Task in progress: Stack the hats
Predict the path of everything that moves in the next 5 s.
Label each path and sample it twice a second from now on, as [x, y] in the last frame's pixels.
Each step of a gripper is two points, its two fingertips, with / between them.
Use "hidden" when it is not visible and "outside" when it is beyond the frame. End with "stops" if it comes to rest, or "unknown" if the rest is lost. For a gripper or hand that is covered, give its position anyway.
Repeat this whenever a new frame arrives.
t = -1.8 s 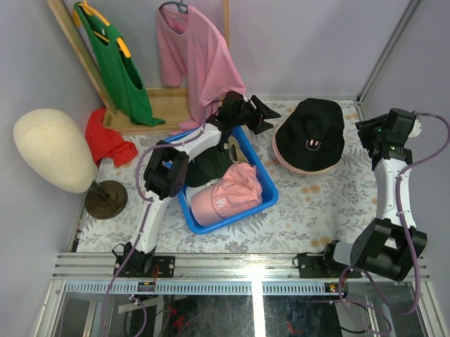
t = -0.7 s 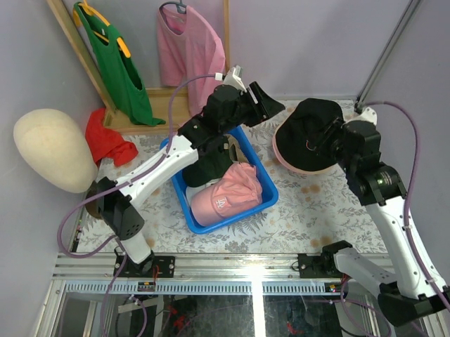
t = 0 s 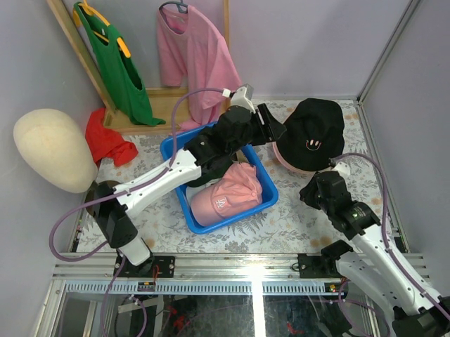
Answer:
stack of bucket hats with black top hat: [309, 136] [309, 136] [309, 135] [310, 127] [312, 113] [316, 101] [319, 94] [319, 90] stops
robot's left gripper: [271, 129]/[283, 126] [258, 142]/[270, 140] [253, 148]/[266, 147] [246, 146]/[258, 146] [237, 144]/[249, 144] [224, 142]/[236, 140] [209, 147]/[222, 143] [191, 162]/[205, 156] [184, 177]/[200, 171] [177, 194]/[194, 185] [184, 203]/[194, 198]
robot's right gripper: [301, 190]/[306, 193] [298, 197]/[302, 199] [294, 190]/[298, 191] [294, 176]/[297, 178] [294, 158]/[298, 161] [305, 145]/[308, 148] [316, 135]/[319, 138] [314, 131]/[317, 134] [315, 140]/[320, 145] [307, 138]/[312, 143] [300, 136]/[306, 141]

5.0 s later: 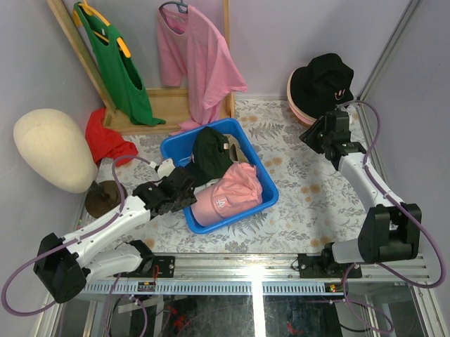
blue plastic bin of caps: [219, 176] [244, 178] [269, 180] [288, 179] [308, 173] [314, 173] stops
robot's left gripper: [187, 202]/[194, 199] [207, 204]/[209, 203] [237, 200]/[239, 199] [248, 195]/[251, 195] [272, 189]/[274, 188] [272, 192]/[287, 188] [236, 201]/[252, 196] [197, 207]/[214, 198] [171, 150]/[196, 133] [163, 124]/[193, 107] [148, 124]/[179, 113]
robot's right gripper: [301, 136]/[307, 141] [307, 121]/[313, 126] [310, 120]/[317, 125] [311, 117]/[318, 122] [310, 117]/[317, 123] [308, 116]/[316, 122] [287, 107]/[296, 112] [236, 102]/[246, 104] [208, 86]/[218, 88] [189, 98]/[199, 98] [171, 139]/[182, 135]

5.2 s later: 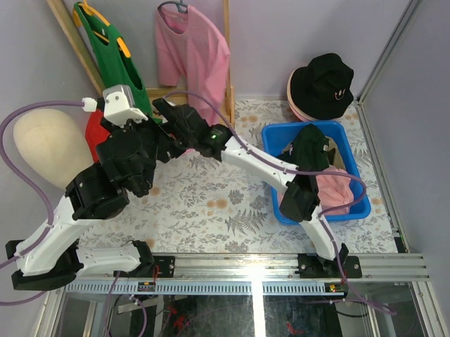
robot's left gripper: [145, 117]/[177, 106] [127, 129]/[158, 116] [123, 137]/[153, 123] [98, 152]/[120, 131] [84, 124]/[110, 97] [41, 89]/[66, 53] [146, 28]/[185, 41] [87, 31]/[114, 15] [4, 92]/[17, 57] outside outside
robot's right gripper: [153, 157]/[164, 149] [112, 192]/[121, 180] [104, 198]/[114, 182] [106, 201]/[116, 186] [122, 183]/[133, 172] [131, 148]/[145, 137] [145, 122]/[160, 112] [154, 110]/[169, 101] [155, 107]/[170, 98] [153, 108]/[167, 100] [151, 108]/[164, 100]

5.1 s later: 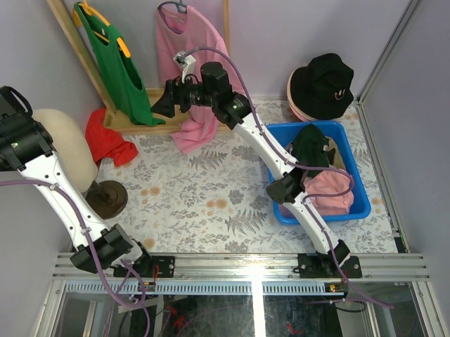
cream mannequin head on stand: [68, 162] [70, 161] [76, 157] [86, 147] [92, 145] [101, 141] [111, 136] [118, 133] [124, 130] [128, 127] [134, 124]
robot's left gripper: outside [6, 159]/outside [16, 145]/[9, 112] [34, 138]/[30, 108] [42, 130]/[39, 103] [55, 121]/[54, 96] [70, 114]/[71, 90] [84, 108]/[86, 84] [96, 103]/[100, 79] [103, 102]/[110, 79] [113, 99]/[120, 76]
robot's right gripper: [150, 109]/[162, 101] [136, 128]/[147, 120] [125, 139]/[135, 129] [115, 145]/[125, 134] [115, 142]/[126, 131] [120, 137]/[132, 125] [127, 133]/[139, 122] [137, 130]/[150, 119] [143, 131]/[156, 120] [148, 129]/[162, 119] [156, 123]/[171, 114]

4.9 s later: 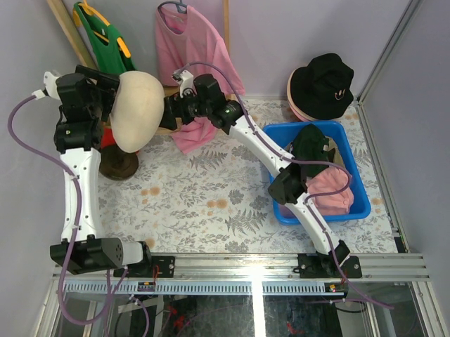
cream mannequin head on stand: [132, 125] [147, 114] [166, 110] [190, 127] [197, 132] [190, 139] [183, 144] [179, 147] stops
robot's left gripper: [112, 99]/[119, 77] [124, 89]/[131, 66] [144, 82]/[151, 59] [175, 94]/[186, 74] [179, 101]/[188, 80] [164, 116]/[170, 93] [152, 130]/[154, 105] [146, 137]/[147, 111] [138, 156]/[143, 130] [131, 166]/[135, 140] [125, 167]/[129, 142]
robot's right gripper: [155, 124]/[170, 115] [166, 117]/[182, 107] [186, 114]/[203, 103] [204, 127]/[221, 114] [207, 131]/[225, 119] [198, 139]/[214, 125] [190, 144]/[205, 127] [180, 124]/[197, 105] [181, 117]/[199, 97] [203, 111]/[226, 94] [228, 120]/[254, 109]

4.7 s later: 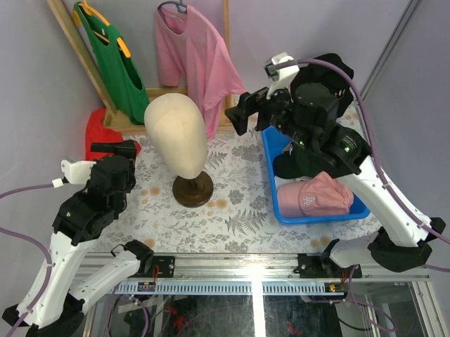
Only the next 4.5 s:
cream mannequin head on stand: [180, 148] [180, 148] [180, 148] [180, 148] [182, 147] [190, 143] [195, 140] [199, 140] stops
robot's left gripper: [128, 167]/[132, 141] [124, 165]/[127, 141] [113, 147]/[115, 123] [116, 131]/[113, 109] [142, 111]/[141, 93] [156, 109]/[156, 92] [157, 110]/[157, 94] [154, 113]/[155, 98] [139, 128]/[139, 108] [131, 123]/[132, 102]
robot's right gripper: [226, 109]/[253, 96] [226, 123]/[246, 113] [200, 151]/[200, 151] [163, 177]/[163, 177] [165, 173]/[165, 173] [193, 158]/[193, 158] [202, 153]/[202, 153] [208, 152]/[208, 152] [241, 161]/[249, 159] [288, 147]/[302, 152]

